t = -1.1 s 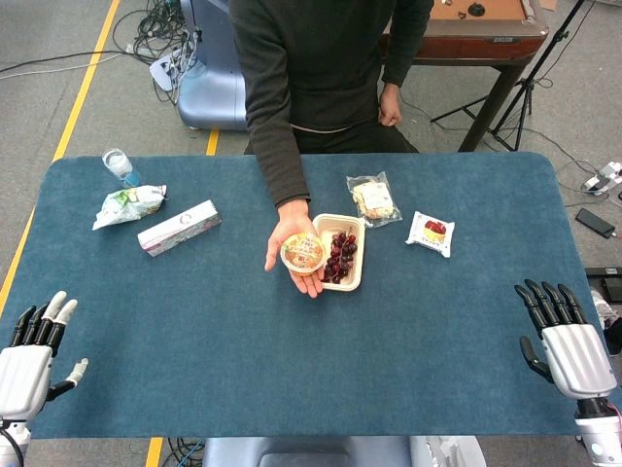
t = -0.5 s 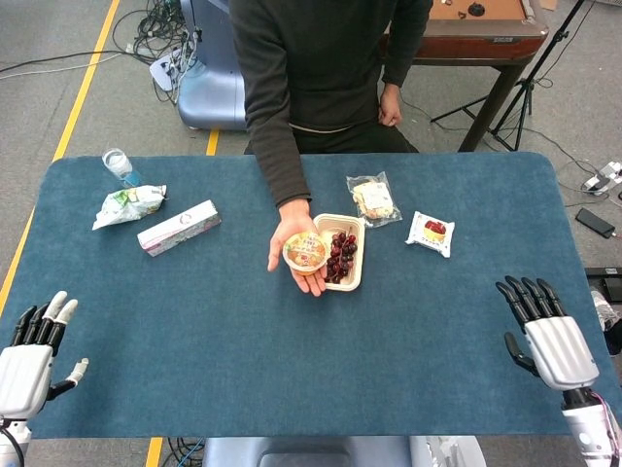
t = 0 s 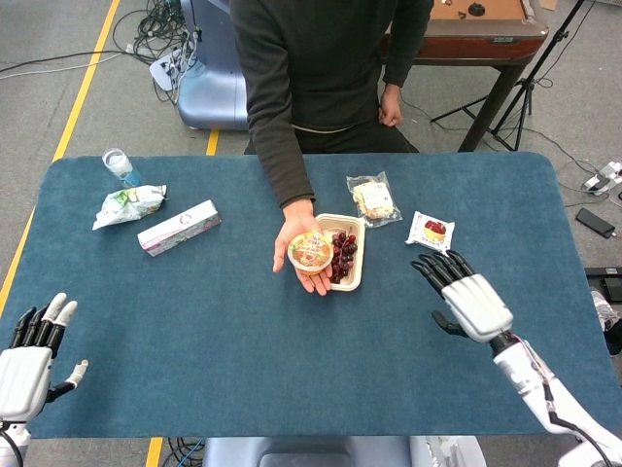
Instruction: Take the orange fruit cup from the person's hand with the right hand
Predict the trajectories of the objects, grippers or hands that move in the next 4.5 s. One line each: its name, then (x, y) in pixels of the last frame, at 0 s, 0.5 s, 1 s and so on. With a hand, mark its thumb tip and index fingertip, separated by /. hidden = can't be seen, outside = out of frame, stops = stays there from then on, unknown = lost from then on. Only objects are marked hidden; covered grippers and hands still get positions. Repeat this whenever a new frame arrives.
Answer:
orange fruit cup: (310, 253) (309, 252) (305, 252) (302, 251) (315, 248) (356, 251) (411, 258) (405, 276) (401, 284) (401, 284)
left robot hand: (86, 362)/(75, 303) (82, 365)/(71, 306) (79, 366)/(68, 307) (76, 367)/(64, 308) (75, 368)/(63, 308) (77, 367)/(65, 308) (80, 367)/(68, 308) (78, 369)/(67, 309) (77, 369)/(64, 310) (73, 368)/(60, 308)
right robot hand: (433, 312)/(412, 263) (360, 301)/(329, 243) (319, 285)/(290, 232) (300, 274)/(277, 234) (303, 263)/(290, 238) (341, 263)/(333, 243) (396, 270)/(388, 250) (391, 289)/(383, 271) (395, 295)/(376, 257) (446, 286)/(428, 242)
person's left hand (as seen in image): (275, 271)/(310, 292) (272, 271)/(310, 292) (266, 270)/(307, 291) (266, 268)/(305, 288) (272, 265)/(313, 283) (273, 263)/(317, 280) (272, 263)/(316, 279) (267, 261)/(309, 280) (265, 260)/(305, 281) (263, 260)/(302, 281)

